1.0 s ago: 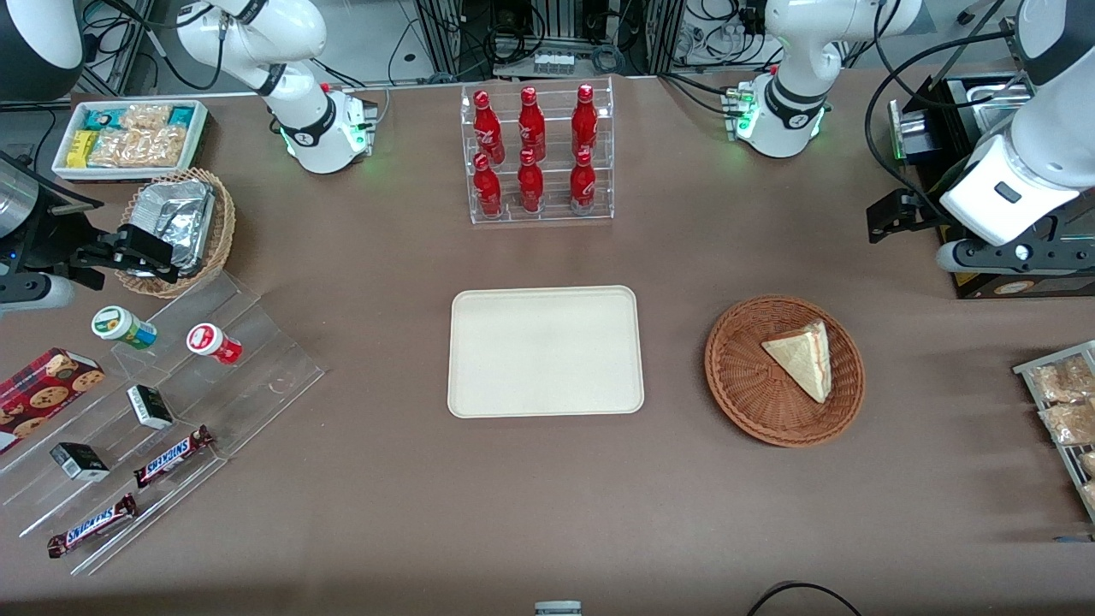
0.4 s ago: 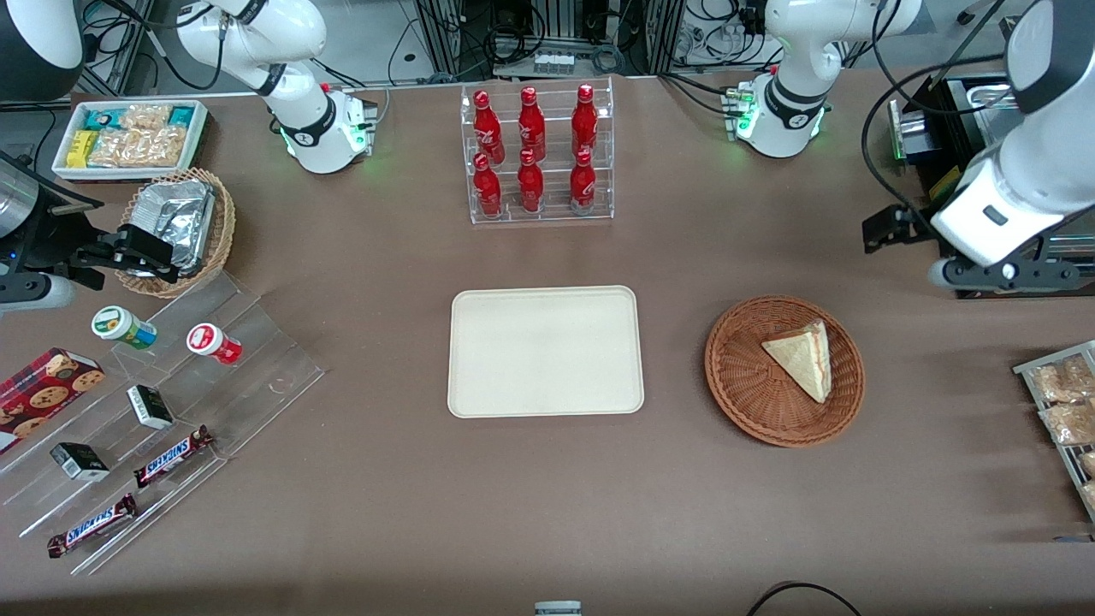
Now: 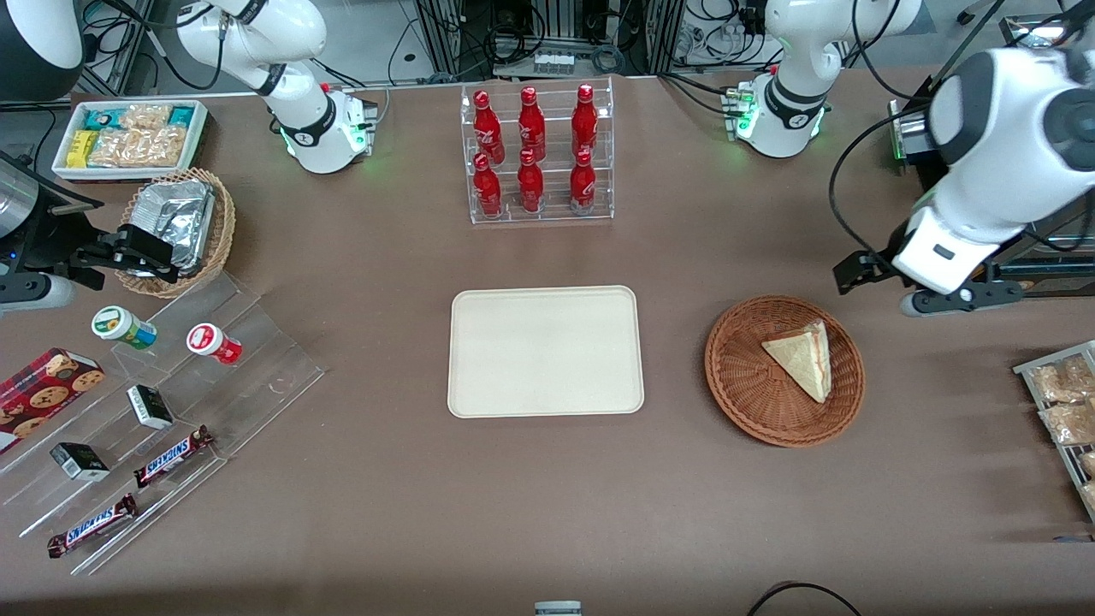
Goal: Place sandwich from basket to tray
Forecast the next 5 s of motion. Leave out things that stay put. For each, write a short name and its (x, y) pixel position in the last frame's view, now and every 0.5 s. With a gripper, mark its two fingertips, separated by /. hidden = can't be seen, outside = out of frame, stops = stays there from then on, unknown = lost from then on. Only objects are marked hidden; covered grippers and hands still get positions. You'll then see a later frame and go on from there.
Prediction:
triangular sandwich: (804, 358) (804, 358) (804, 358) (804, 357) (810, 350) (824, 326) (753, 330) (684, 339) (634, 344) (603, 346) (593, 349)
gripper: (842, 289)/(900, 281) (819, 312)/(863, 292) (802, 337)/(839, 316) (805, 346)/(822, 334) (814, 333)/(821, 328) (834, 306)/(841, 304) (755, 301)/(763, 301) (680, 309)/(687, 307) (633, 314)/(640, 313) (604, 321)/(611, 321) (597, 323)/(603, 323)

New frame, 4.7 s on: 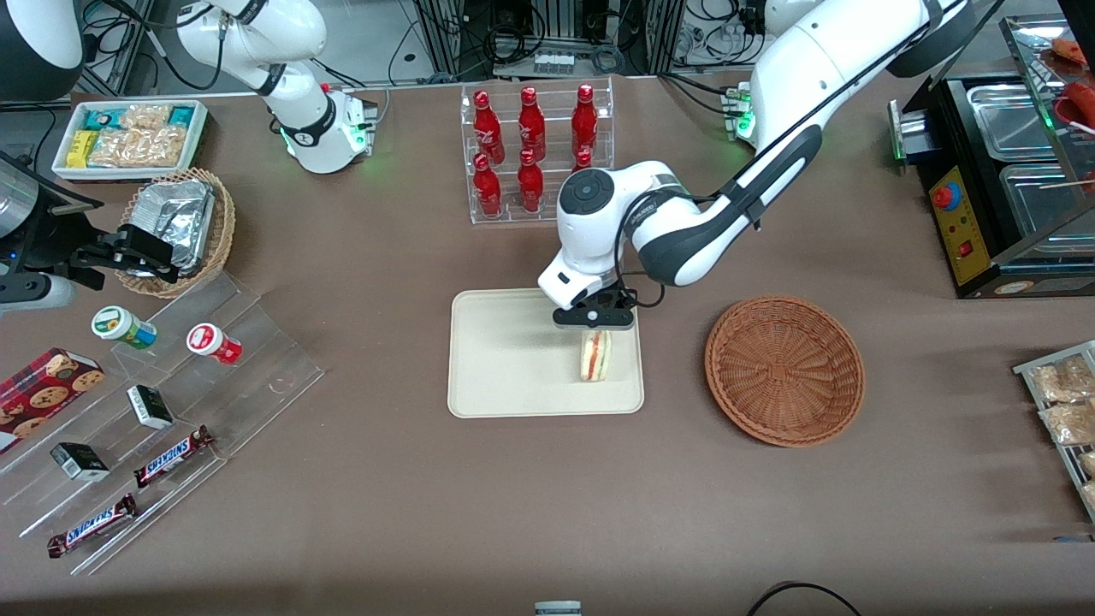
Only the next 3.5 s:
gripper: (598, 322)/(604, 322) (596, 325)/(602, 325) (588, 331)/(595, 330) (584, 332)/(598, 331) (568, 338)/(612, 331) (563, 328)/(614, 316) (608, 310)/(665, 295) (689, 309)/(752, 296)

